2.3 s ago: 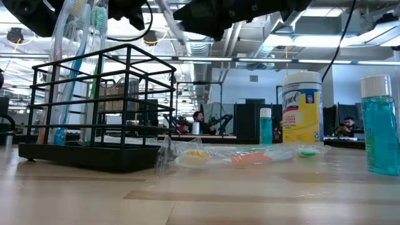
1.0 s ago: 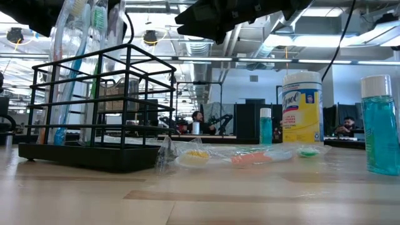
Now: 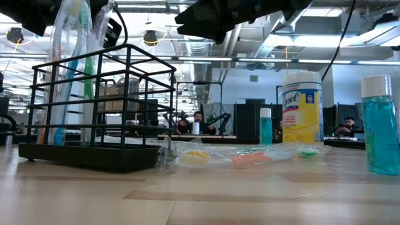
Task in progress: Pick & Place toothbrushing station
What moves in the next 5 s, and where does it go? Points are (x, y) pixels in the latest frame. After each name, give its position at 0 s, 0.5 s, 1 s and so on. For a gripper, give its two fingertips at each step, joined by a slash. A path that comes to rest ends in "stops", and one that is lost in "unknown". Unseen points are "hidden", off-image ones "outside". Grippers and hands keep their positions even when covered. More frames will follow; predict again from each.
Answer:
wrapped purple toothbrush: (94, 47) (93, 49) (97, 50) (96, 52) (94, 58) (89, 76) (91, 84) stops
robot's left gripper: (106, 4)/(106, 3) (104, 15)/(103, 14) (106, 32)/(105, 32) (103, 33)/(102, 32) (104, 38)/(102, 38) (99, 53)/(96, 52) (114, 59)/(105, 56) (116, 52)/(100, 46) (112, 20)/(97, 12) (115, 5)/outside (122, 1)/outside
robot's right gripper: (175, 20)/(177, 30) (175, 20)/(177, 30) (175, 21)/(177, 30) (175, 21)/(177, 30) (176, 24)/(178, 33) (176, 24)/(178, 33) (176, 24)/(178, 33) (176, 24)/(178, 33) (178, 27)/(179, 35) (197, 62)/(197, 68) (247, 102)/(244, 105)

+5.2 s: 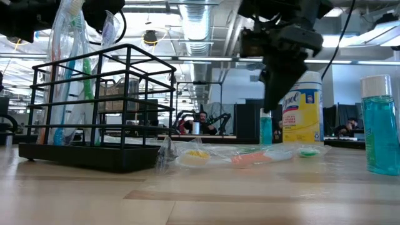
wrapped green toothbrush: (265, 151) (265, 151) (265, 151) (265, 151) (265, 151) (266, 150) (247, 113) (220, 48) (225, 51) (204, 34) (203, 25)
robot's left gripper: (122, 1)/outside (122, 1)/outside (122, 2)/outside (122, 2)/outside (122, 2)/outside (122, 2)/outside outside outside outside (174, 2)/outside (179, 5)/outside
robot's right gripper: (268, 110)/(265, 113) (290, 116)/(287, 119) (300, 127)/(296, 128) (326, 161)/(319, 159) (324, 164)/(318, 162) (321, 159)/(320, 159) (294, 109)/(294, 109) (247, 49)/(247, 49) (219, 20)/(219, 20) (209, 12)/(209, 12) outside

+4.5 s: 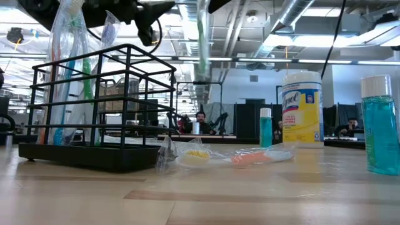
wrapped green toothbrush: (204, 34) (203, 25) (201, 17) (198, 16) (195, 16) stops
robot's left gripper: (174, 2)/outside (179, 5)/outside outside (195, 8)/outside (204, 4)/(204, 1) (204, 3)/(204, 3) (204, 7)/(204, 6) (205, 7)/(204, 6) (204, 6)/(204, 6) stops
robot's right gripper: (209, 12)/(209, 12) outside outside outside outside outside outside outside outside outside outside

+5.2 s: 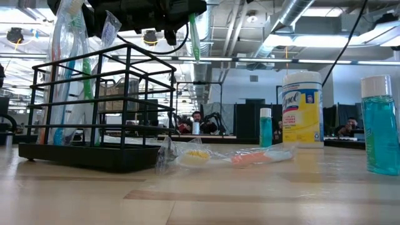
wrapped green toothbrush: (193, 16) (193, 15) (193, 16) (194, 19) (193, 16) (182, 6) (173, 2) (165, 2) (157, 1) (151, 4) (143, 5)
robot's left gripper: (204, 3)/(204, 3) (204, 3)/(204, 2) (204, 4)/(204, 4) (204, 5)/(204, 3) outside outside outside stops
robot's right gripper: outside outside/(187, 1) outside/(185, 0) outside outside outside outside outside outside outside outside

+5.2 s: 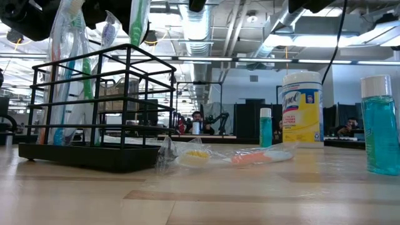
wrapped green toothbrush: (139, 5) (130, 15) (130, 35) (128, 50) (125, 63) (129, 76) (126, 74) (121, 72) (129, 72) stops
robot's right gripper: outside outside outside outside outside (121, 7)/(121, 14) outside/(134, 12) (153, 12)/(151, 28) (210, 51)/(203, 60) (241, 84)/(231, 91) (279, 118)/(268, 121)

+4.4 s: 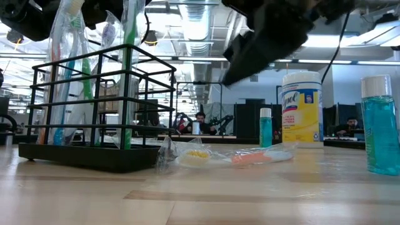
wrapped orange toothbrush: (231, 157) (231, 157) (231, 157) (231, 157) (230, 157) (225, 156) (231, 148) (239, 116) (243, 84) (228, 53) (213, 22)
large blue mouthwash bottle: (381, 126) (381, 126) (381, 126) (382, 126) (391, 133) (399, 162) stops
robot's right gripper: (233, 76)/(224, 83) (273, 113)/(263, 117) (285, 124)/(275, 126) (281, 131)/(272, 132) (285, 160)/(275, 158) (282, 159)/(280, 159) (289, 159)/(289, 159) (311, 149)/(311, 149) (288, 88)/(288, 88) (237, 30)/(237, 30) (211, 11)/(211, 11)

